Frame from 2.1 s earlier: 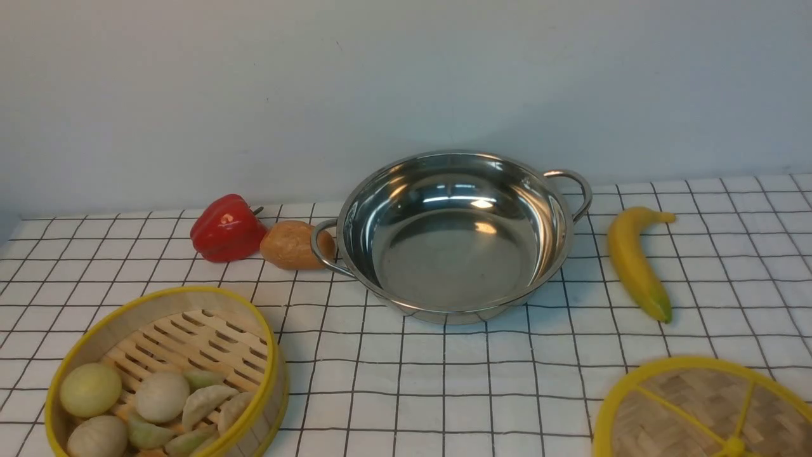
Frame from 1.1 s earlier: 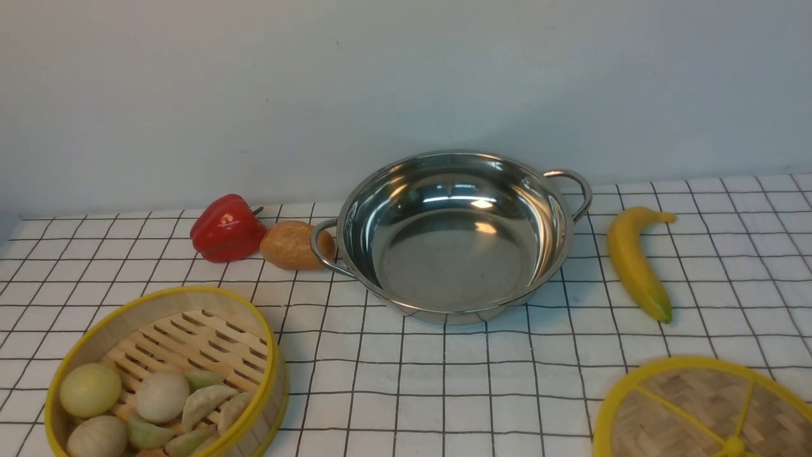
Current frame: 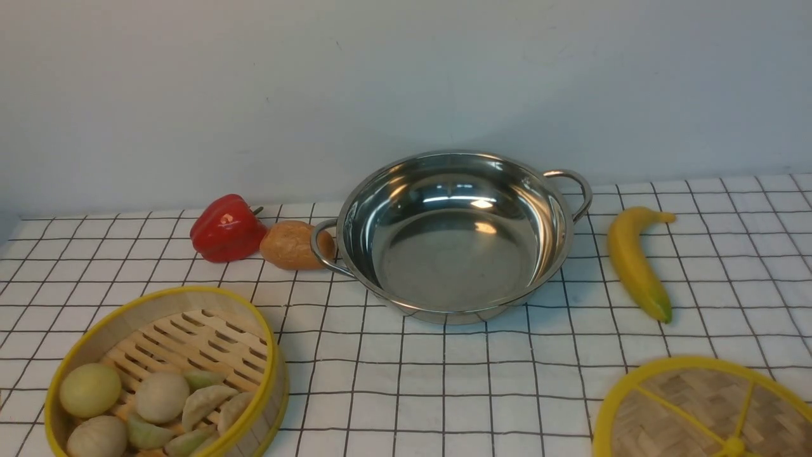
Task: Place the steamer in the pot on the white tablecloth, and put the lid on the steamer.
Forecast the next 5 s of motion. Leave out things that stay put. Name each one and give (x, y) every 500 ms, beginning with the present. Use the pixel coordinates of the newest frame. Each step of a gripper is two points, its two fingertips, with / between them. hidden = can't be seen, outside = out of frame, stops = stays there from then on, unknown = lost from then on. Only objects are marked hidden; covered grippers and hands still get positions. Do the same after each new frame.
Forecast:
bamboo steamer with dumplings: (166, 383) (166, 383) (166, 383) (166, 383) (166, 383) (166, 383) (164, 381) (202, 307) (262, 256) (383, 198) (434, 198)
robot's left gripper: outside outside/(22, 380) outside (53, 265)/(75, 286) (84, 272)/(111, 291) (87, 307)/(111, 322) (109, 319)/(127, 331) (128, 282)/(132, 283) (180, 221)/(183, 223) (301, 116)/(305, 118) (358, 160)/(362, 161)
robot's right gripper: outside outside outside outside outside outside outside outside outside outside (811, 450)/outside

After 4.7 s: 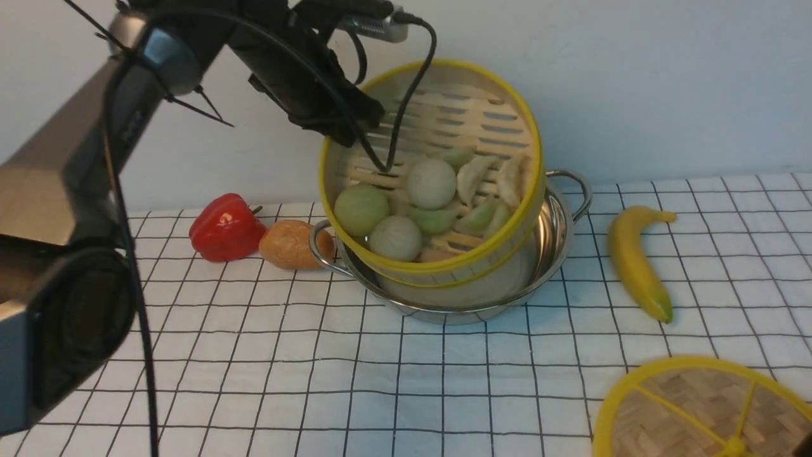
bamboo steamer with dumplings: (431, 175) (436, 207) (443, 217) (446, 221) (448, 225) stops
robot's left gripper: (345, 134)/(349, 136) (363, 170)/(367, 172) (376, 169)/(380, 171) (369, 164)/(399, 180) (357, 68)/(398, 82) outside outside (109, 152)/(114, 154) (23, 424)/(33, 425) outside outside

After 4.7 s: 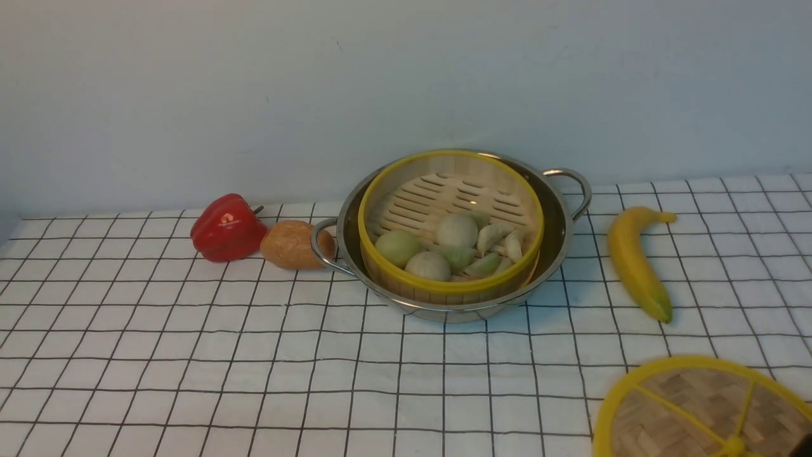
yellow-rimmed woven lid: (723, 447) (723, 447) (723, 447) (723, 447) (723, 447) (723, 447) (723, 447) (727, 434) (618, 288) (505, 189) (470, 201)
robot's right gripper: (810, 451)/outside outside outside outside outside (745, 449)/(767, 432) (723, 450)/(745, 436) (739, 455)/(752, 445) (647, 244)/(660, 235) (508, 160)/(518, 150) (468, 185)/(476, 175)

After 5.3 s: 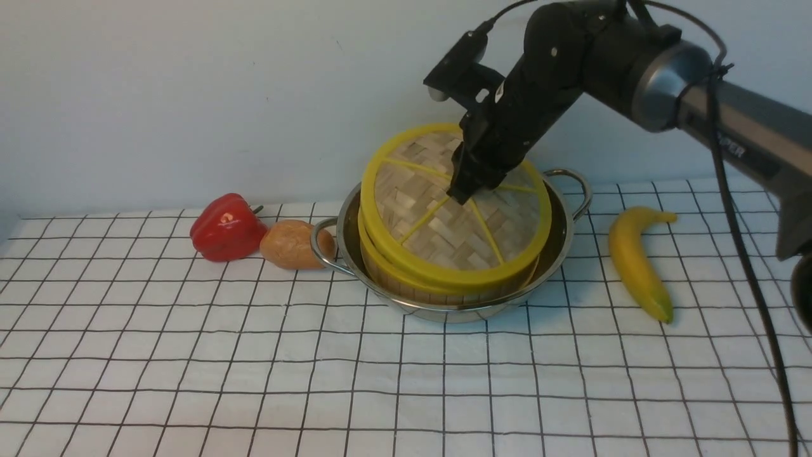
robot's right gripper: (460, 187)/(467, 177) (452, 189)/(460, 179) (447, 193)/(455, 183) (459, 136)/(491, 94) outside outside outside outside outside outside outside

